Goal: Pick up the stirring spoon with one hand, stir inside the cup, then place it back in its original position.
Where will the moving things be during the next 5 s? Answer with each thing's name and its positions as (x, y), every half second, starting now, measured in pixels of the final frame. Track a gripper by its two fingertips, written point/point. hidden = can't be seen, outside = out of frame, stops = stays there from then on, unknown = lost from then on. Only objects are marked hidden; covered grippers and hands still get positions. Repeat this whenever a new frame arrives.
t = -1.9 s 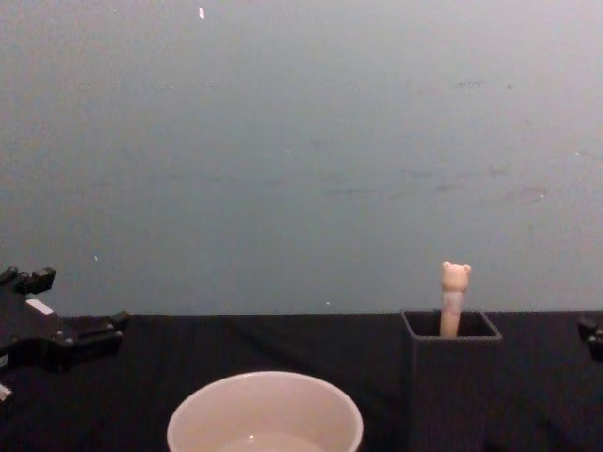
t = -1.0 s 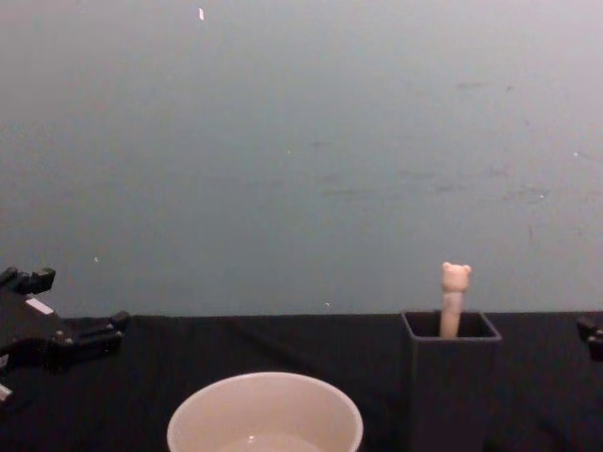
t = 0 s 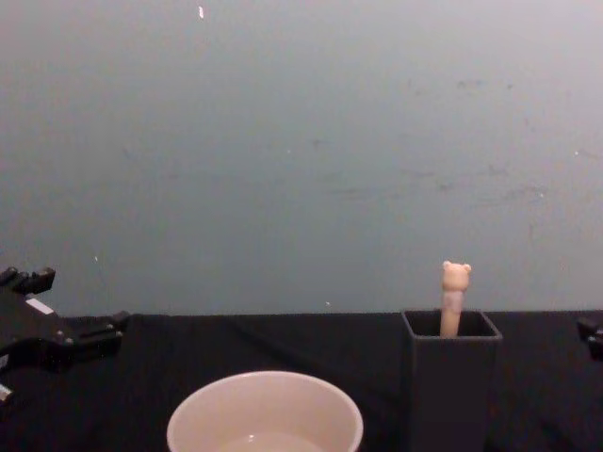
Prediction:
spoon with bear-shaped handle: (448, 356) (448, 356) (448, 356) (448, 356) (448, 356) (448, 356) (448, 356) (448, 356) (447, 356) (446, 351) (447, 315)
robot's right gripper: (589, 328)/outside (584, 321)/outside (550, 276)/outside (494, 284)/(539, 259) (448, 295)/(486, 268) (421, 298)/(459, 272) (420, 299)/(458, 273) (424, 294)/(453, 275) (436, 288)/(447, 280) (438, 287)/(447, 281) (441, 239)/(451, 233)

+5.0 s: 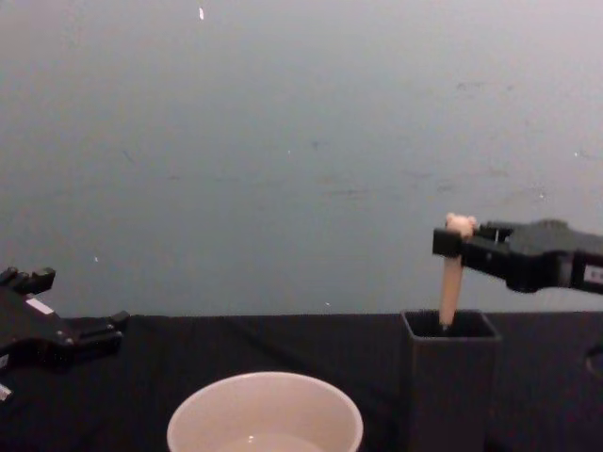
spoon with bear-shaped handle: (447, 315) (458, 260) (460, 184) (404, 228) (347, 273) (291, 318) (298, 340) (305, 363) (304, 384) (271, 399) (267, 374)
robot's right gripper: (441, 239)/(451, 233) (456, 179)/(466, 173) (466, 96)/(476, 91) (410, 104)/(421, 99) (333, 155)/(345, 148) (280, 239)/(293, 228) (252, 293)/(265, 280) (273, 298)/(285, 285) (296, 310)/(308, 297) (258, 324)/(271, 309) (240, 297)/(254, 284)

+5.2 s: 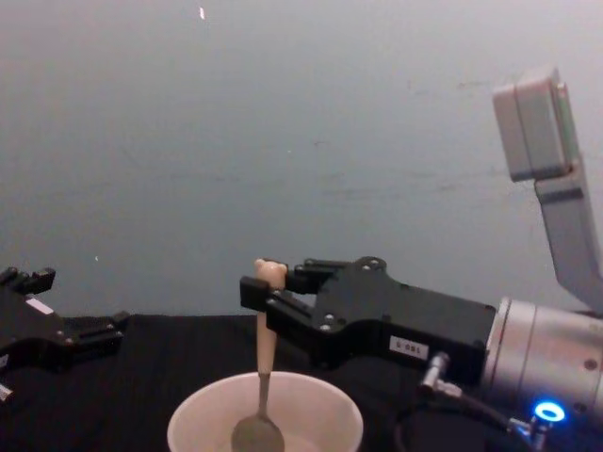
spoon with bear-shaped handle: (265, 364) (303, 365) (287, 365) (271, 364) (264, 367) (272, 377) (279, 387) (269, 388) (261, 367) (289, 354) (302, 371)
robot's right gripper: (252, 288)/(265, 276) (292, 290)/(304, 278) (283, 319)/(295, 305) (243, 306)/(256, 292) (261, 278)/(274, 267) (299, 283)/(311, 271) (305, 303)/(317, 290) (251, 317)/(264, 304) (244, 285)/(258, 274) (276, 276)/(290, 265) (302, 290)/(315, 278)

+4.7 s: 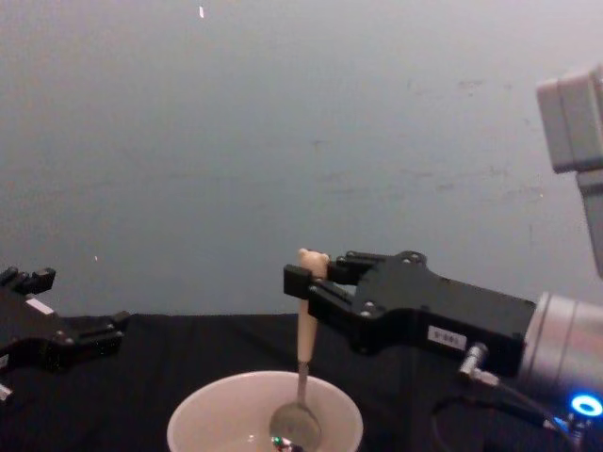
spoon with bear-shaped handle: (304, 353) (300, 383) (251, 387) (263, 355) (286, 335) (332, 264) (399, 190) (450, 190) (485, 211) (474, 228) (464, 263)
robot's right gripper: (294, 277)/(307, 266) (289, 305)/(302, 293) (239, 307)/(253, 295) (253, 278)/(266, 267) (275, 264)/(288, 254) (326, 184)/(339, 175) (404, 89)/(417, 81) (478, 98)/(489, 89) (490, 126)/(501, 117) (477, 144)/(488, 135) (465, 181)/(475, 172)

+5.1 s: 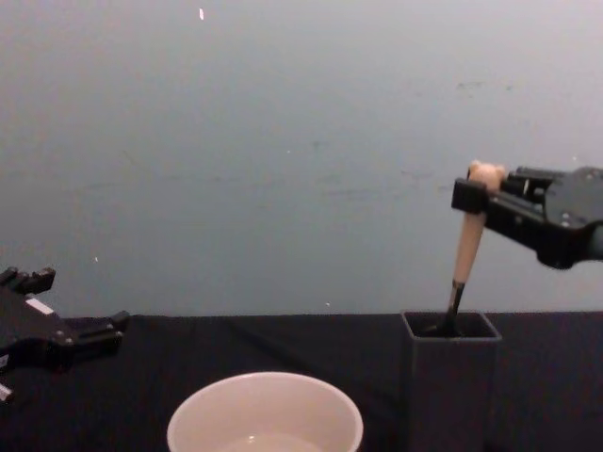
spoon with bear-shaped handle: (462, 271) (451, 325) (450, 353) (450, 358) (453, 359) (459, 356) stops
robot's right gripper: (461, 192)/(471, 182) (445, 251)/(455, 241) (441, 283)/(451, 273) (441, 288)/(451, 278) (431, 293)/(456, 270) (421, 303)/(466, 261) (435, 233)/(486, 193) (512, 175)/(580, 148) (511, 308)/(576, 281) (508, 334)/(572, 306) (508, 329)/(572, 302)

